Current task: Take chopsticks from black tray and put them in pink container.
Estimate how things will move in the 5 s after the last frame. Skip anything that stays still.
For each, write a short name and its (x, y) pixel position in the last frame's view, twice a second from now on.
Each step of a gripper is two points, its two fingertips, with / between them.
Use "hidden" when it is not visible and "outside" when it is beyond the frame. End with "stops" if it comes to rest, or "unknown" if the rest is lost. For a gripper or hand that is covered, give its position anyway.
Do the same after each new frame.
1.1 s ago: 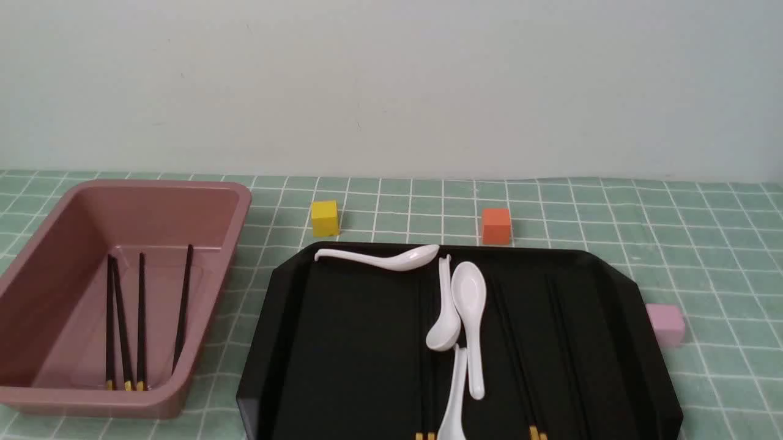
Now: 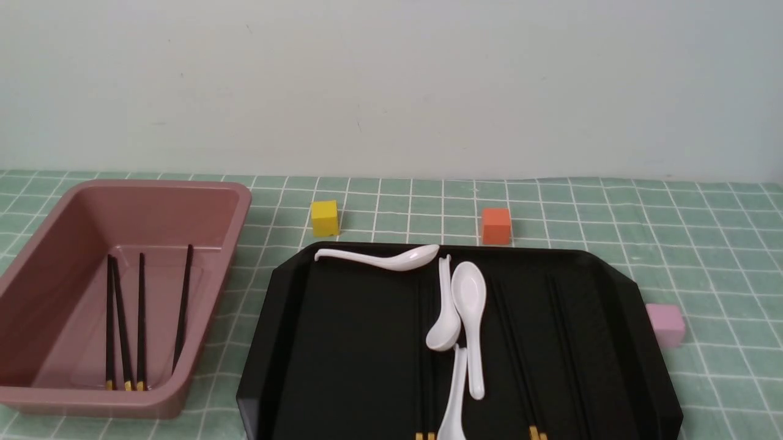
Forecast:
black chopstick with gold band: (421, 363) (421, 363) (421, 363) (421, 363) (421, 363) (421, 363) (421, 363) (421, 363) (398, 364) (273, 283) (133, 264)
black chopstick with gold band: (431, 363) (431, 363) (431, 363) (431, 363) (431, 363) (431, 363) (431, 363) (431, 363) (405, 364) (281, 283) (141, 264)
robot's left gripper: outside outside (28, 411)/(22, 404) (161, 406)/(161, 406) (383, 415)/(389, 413) (404, 380)/(442, 375) (398, 381)/(434, 377) (404, 384)/(438, 380) (406, 392)/(418, 391) (330, 289)/(343, 287) (81, 265)/(96, 261)

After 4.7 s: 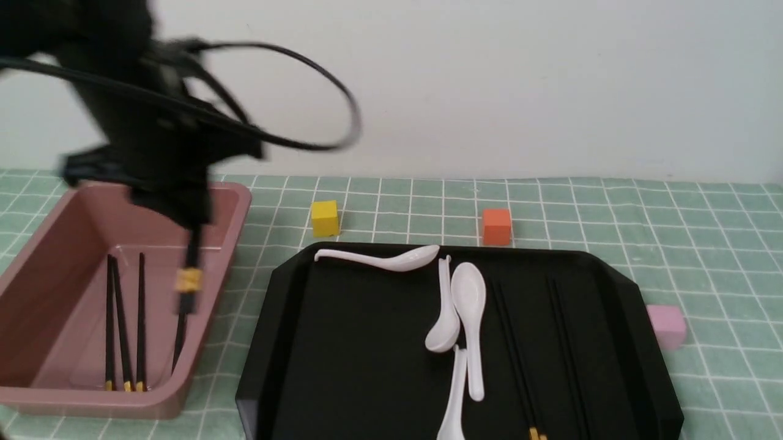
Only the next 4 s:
black chopstick with gold band: (191, 222) (94, 292) (87, 317) stops
black chopstick with gold band: (199, 222) (102, 292) (135, 318) stops
robot's left gripper: (196, 219)/(210, 216) (87, 298)/(107, 295) (71, 294)/(71, 294) (96, 366)/(96, 366) (66, 392)/(66, 392) outside outside stops

